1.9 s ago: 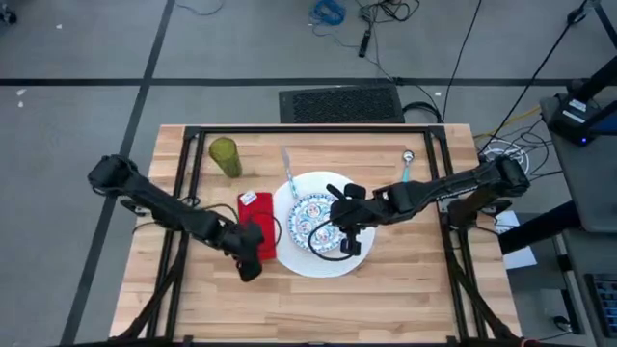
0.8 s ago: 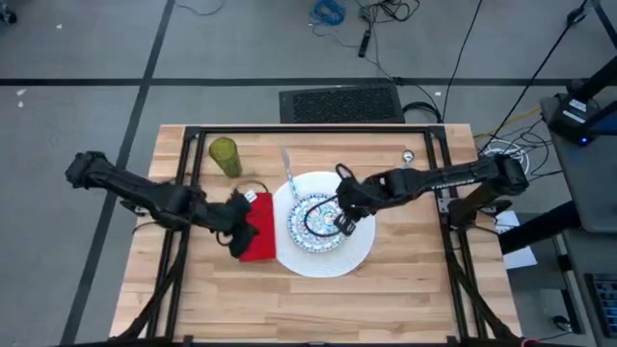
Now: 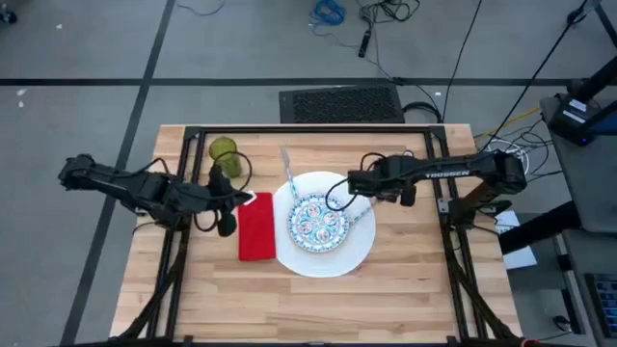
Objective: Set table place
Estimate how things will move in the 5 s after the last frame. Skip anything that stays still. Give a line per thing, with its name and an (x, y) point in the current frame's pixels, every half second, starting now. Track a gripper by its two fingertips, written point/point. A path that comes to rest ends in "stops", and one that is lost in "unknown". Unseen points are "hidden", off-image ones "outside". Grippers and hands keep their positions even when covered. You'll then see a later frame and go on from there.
right gripper: (367, 199)/(384, 197) (368, 201)/(383, 209) (368, 200)/(381, 208) (369, 200)/(380, 209) (370, 202)/(380, 211) (370, 204)/(379, 213) (370, 204)/(376, 210) (370, 202)/(374, 207) stops

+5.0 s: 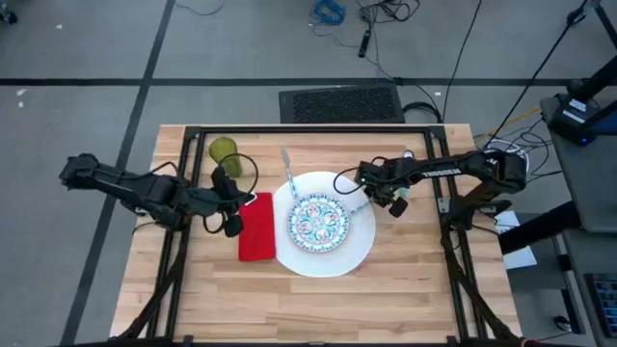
fork with patterned handle: (371, 201) (370, 202) (367, 200) (362, 191) hidden (264, 220) (264, 226) stops
left gripper: (255, 197)/(221, 168) (255, 197)/(221, 168) (255, 197)/(221, 168) (249, 199)/(216, 169) (235, 206)/(204, 173) (228, 209)/(198, 174) stops
right gripper: (369, 199)/(373, 204) (368, 200)/(372, 204) (365, 195)/(370, 198) (347, 191)/(352, 192) (312, 202)/(317, 202) (276, 212)/(282, 212) (261, 221)/(266, 221) (260, 224)/(267, 224) (258, 222)/(268, 222) (258, 218)/(272, 219) (278, 213)/(293, 217)

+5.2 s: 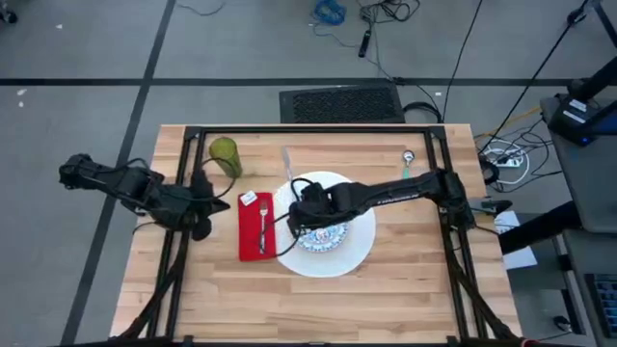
left gripper: (229, 206)/(200, 172) (252, 196)/(218, 165) (248, 195)/(225, 170) (254, 196)/(234, 184) (261, 207)/(241, 201) (264, 214)/(245, 209) (267, 220)/(249, 218) (267, 223)/(252, 222) (262, 221)/(252, 221) stops
right gripper: (290, 211)/(305, 217) (327, 200)/(336, 211) (364, 184)/(373, 198) (372, 179)/(380, 195) (372, 186)/(381, 202) (372, 186)/(381, 202) (372, 187)/(381, 202) (372, 188)/(381, 203) stops

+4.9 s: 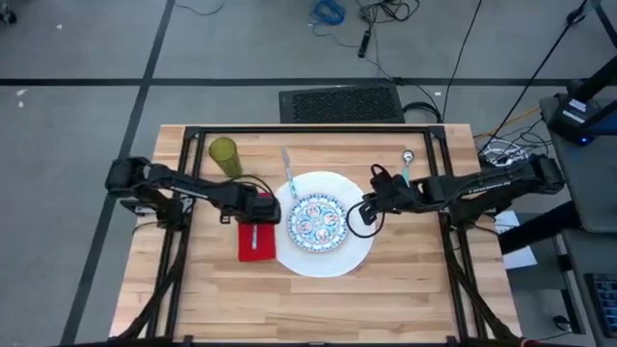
left gripper: (257, 218)/(253, 218) (260, 220)/(250, 220) (260, 207)/(244, 207) (260, 195)/(239, 195) (264, 176)/(240, 177) (264, 161)/(238, 161) (249, 172)/(227, 162) (254, 183)/(231, 170) (275, 178)/(252, 170) (285, 168)/(265, 164) (290, 162)/(269, 159)
right gripper: (373, 192)/(382, 207) (373, 192)/(382, 207) (373, 192)/(382, 207) (373, 192)/(382, 207) (371, 190)/(379, 206) (367, 189)/(376, 204) (360, 185)/(370, 199) (356, 173)/(368, 186) (354, 165)/(366, 178) (367, 168)/(379, 179) (376, 166)/(389, 177)

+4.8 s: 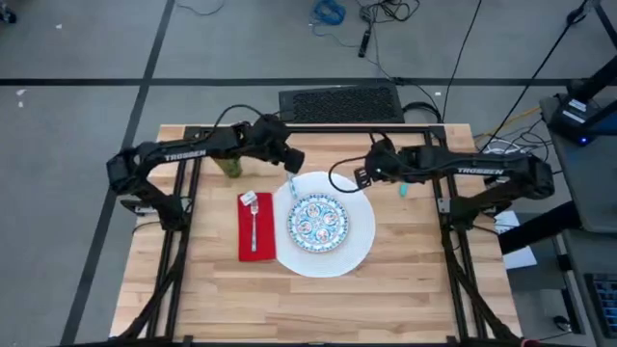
knife with patterned handle: (289, 173) (289, 173) (289, 173) (289, 173) (289, 173) (294, 171) (321, 168) (348, 180) (363, 203) (365, 207) (368, 210)
left gripper: (288, 163)/(268, 159) (292, 160)/(272, 159) (296, 166)/(275, 167) (296, 169)/(278, 171) (295, 172)/(281, 173) (297, 172)/(291, 172) (324, 167)/(318, 167) (351, 178)/(345, 178) (366, 200)/(360, 200) (367, 199)/(357, 199) (354, 189)/(337, 188)
right gripper: (370, 169)/(383, 180) (385, 163)/(400, 172) (394, 163)/(410, 171) (395, 175)/(411, 184) (395, 175)/(411, 184) (396, 175)/(411, 184) (397, 175)/(413, 183) (402, 174)/(417, 183) stops

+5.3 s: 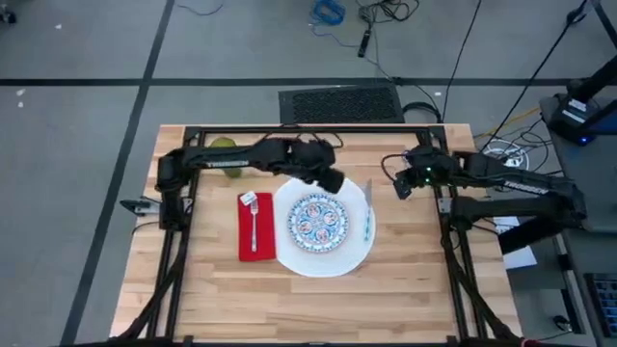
knife with patterned handle: (368, 210) (368, 210) (368, 210) (368, 210) (368, 210) (367, 209) (364, 208) (364, 209) (366, 213) (361, 221) (358, 219)
left gripper: (331, 183)/(312, 177) (282, 200)/(267, 188) (271, 200)/(253, 182) (264, 199)/(244, 178) stops
right gripper: (404, 176)/(419, 186) (380, 192)/(394, 200) (370, 201)/(386, 207) (362, 206)/(381, 209) (360, 206)/(377, 207) (360, 206)/(373, 206) (361, 206)/(369, 206) (361, 207)/(368, 207) (363, 211)/(369, 211) (358, 219)/(364, 219) (355, 217)/(361, 217)

